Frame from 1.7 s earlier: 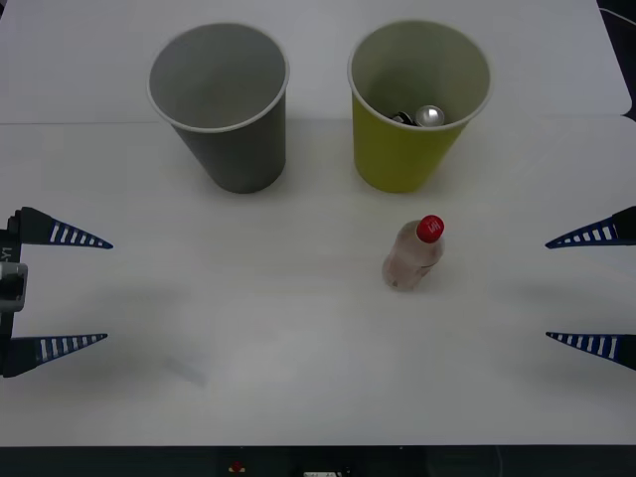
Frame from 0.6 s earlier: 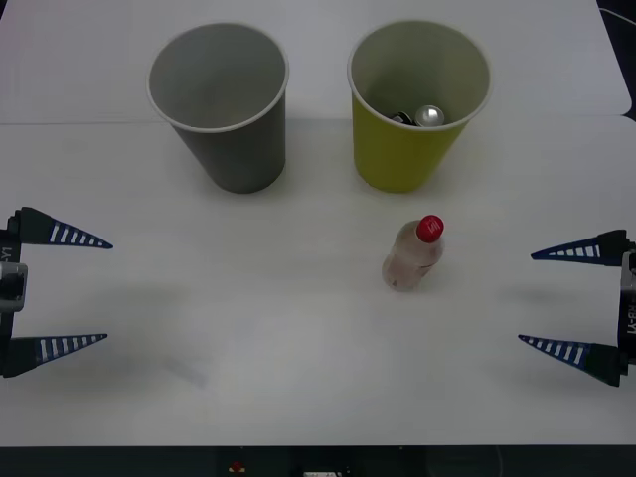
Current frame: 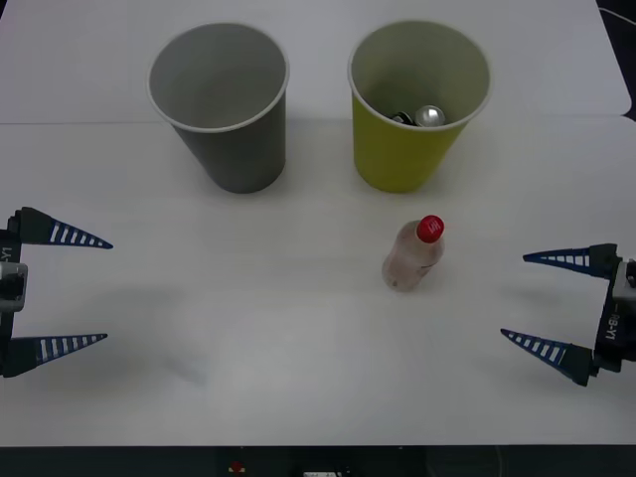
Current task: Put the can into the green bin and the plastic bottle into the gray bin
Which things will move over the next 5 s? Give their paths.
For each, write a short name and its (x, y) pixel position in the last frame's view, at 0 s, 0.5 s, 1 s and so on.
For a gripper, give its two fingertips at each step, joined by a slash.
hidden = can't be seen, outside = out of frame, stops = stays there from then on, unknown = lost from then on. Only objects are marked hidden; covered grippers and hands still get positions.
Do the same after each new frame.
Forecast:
plastic bottle with red cap: (413, 254) (413, 254) (413, 254) (413, 254) (413, 254) (412, 252) (415, 248) (435, 245) (464, 239) (457, 215) (410, 153)
robot's right gripper: (506, 329)/(526, 261) (489, 323)/(515, 262) (458, 310)/(486, 254) (421, 289)/(450, 236) (392, 279)/(422, 227) (379, 257)/(399, 223) (386, 244)/(393, 232) (415, 244)/(421, 230) (443, 239)/(450, 225) (446, 224)/(455, 209) (400, 154)/(412, 140)

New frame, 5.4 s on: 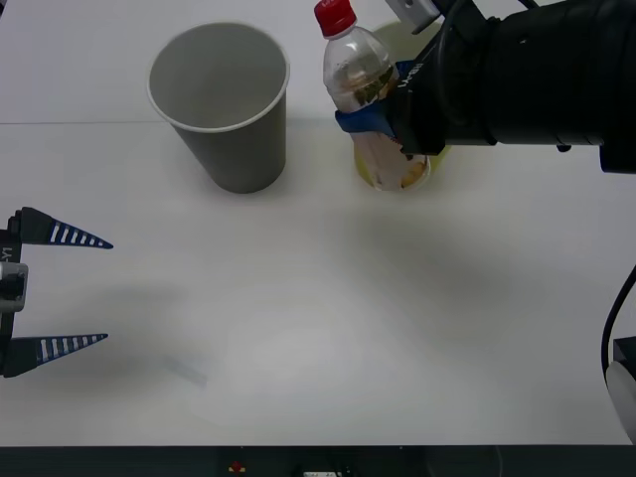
plastic bottle with red cap: (373, 103) (309, 52) (245, 6) (204, 0) (187, 3) (197, 26) (222, 111) stops
robot's right gripper: (344, 99)/(357, 85) (274, 24)/(288, 11) outside outside outside outside outside outside outside (285, 69)/(334, 3) (345, 150)/(384, 79)

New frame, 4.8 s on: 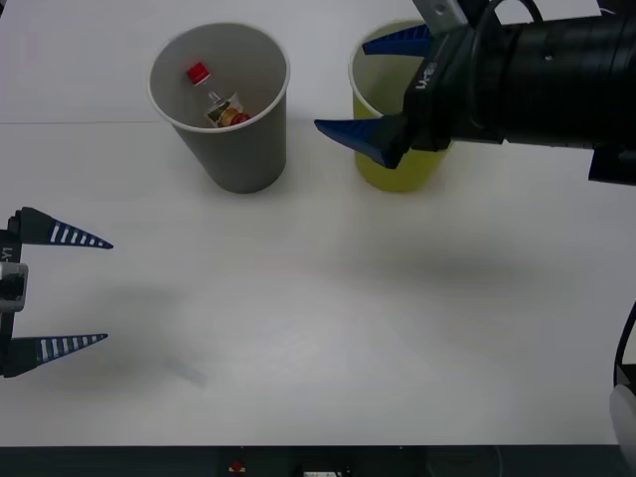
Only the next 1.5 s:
robot's right gripper: (321, 115)/(364, 47) (378, 197)/(411, 125) (446, 266)/(465, 192) (514, 306)/(521, 229)

